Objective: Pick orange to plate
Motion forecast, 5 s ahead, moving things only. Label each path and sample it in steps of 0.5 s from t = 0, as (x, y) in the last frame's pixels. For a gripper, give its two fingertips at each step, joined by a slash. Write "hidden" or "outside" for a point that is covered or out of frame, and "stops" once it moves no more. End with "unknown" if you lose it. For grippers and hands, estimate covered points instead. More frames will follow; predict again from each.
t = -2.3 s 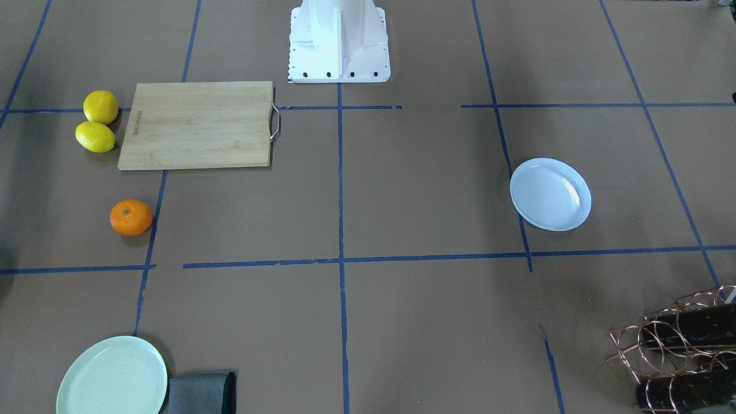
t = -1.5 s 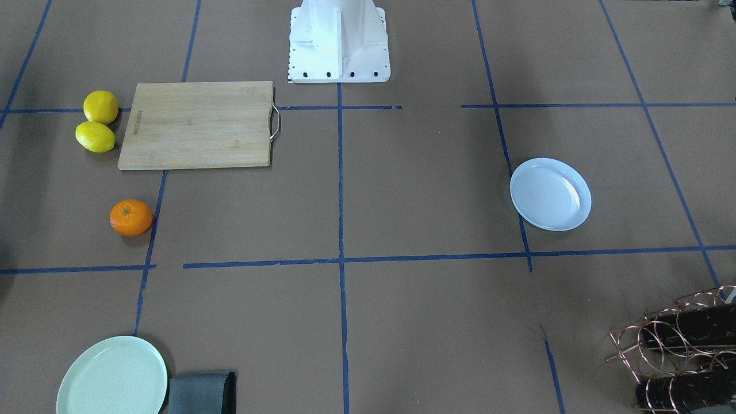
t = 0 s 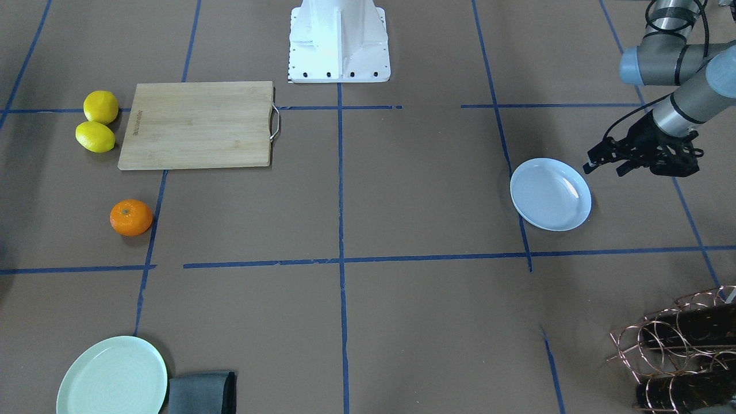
pale blue plate: (551, 194) (551, 194) (551, 194) (550, 194) (544, 192) (501, 197) (428, 196) (345, 180) (342, 180) stops
robot's left gripper: (616, 174)/(585, 171) (597, 185)/(570, 184) (589, 188)/(571, 187) (585, 188)/(573, 188) (583, 188)/(572, 188) (550, 195)/(549, 195) (450, 187)/(449, 187) (380, 171)/(380, 171) (378, 169)/(373, 169) (381, 163)/(361, 163) (381, 160)/(357, 160)
robot's right gripper: outside outside outside outside outside outside outside outside outside outside (79, 186)/(39, 195)

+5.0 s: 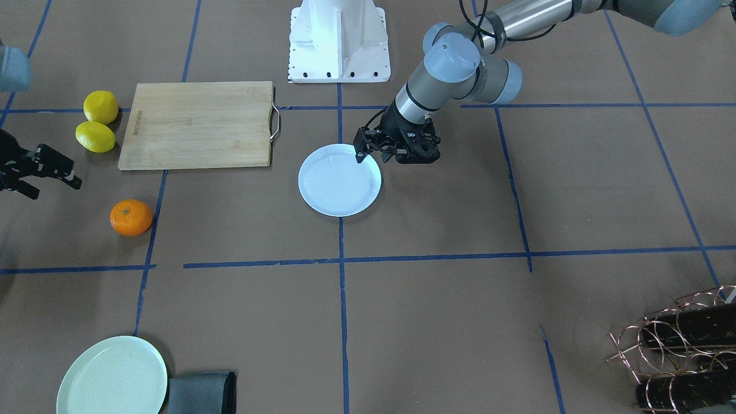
orange: (131, 217) (131, 217) (131, 217) (131, 217) (134, 217) (139, 217) (214, 195) (288, 174) (320, 170) (332, 174) (336, 176)
robot's left gripper: (381, 160)/(357, 160) (381, 159)/(357, 159) (382, 159)/(357, 159) (382, 159)/(357, 159) (381, 159)/(356, 158) (383, 151)/(357, 148) (444, 145)/(419, 140) (538, 142)/(512, 134) (574, 132)/(548, 121) stops
robot's right gripper: (76, 186)/(36, 195) (130, 194)/(89, 201) (138, 205)/(95, 211) (146, 207)/(103, 213) (153, 212)/(112, 218) (157, 216)/(123, 221) (231, 203)/(197, 209) (320, 167)/(288, 174) (352, 171)/(321, 175) stops

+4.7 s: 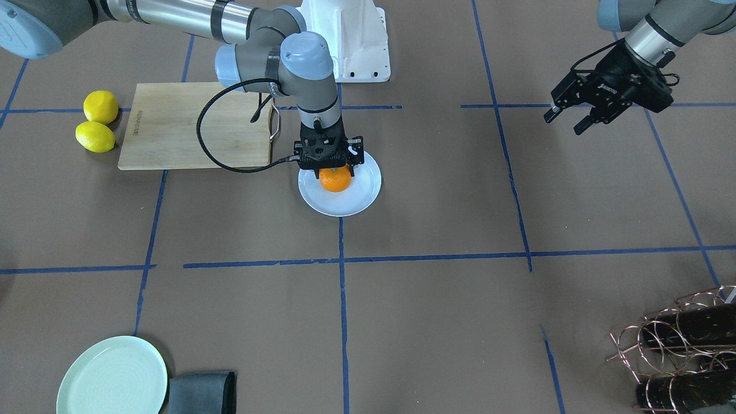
robot's left gripper: (574, 133)/(546, 122) (574, 135)/(546, 124) (578, 136)/(550, 125) (635, 140)/(604, 128) (705, 135)/(671, 123) outside/(730, 120) outside outside outside outside outside
robot's right gripper: (352, 176)/(321, 178) (358, 172)/(320, 175) (307, 148)/(262, 151) (143, 149)/(92, 158) outside outside outside outside outside outside outside

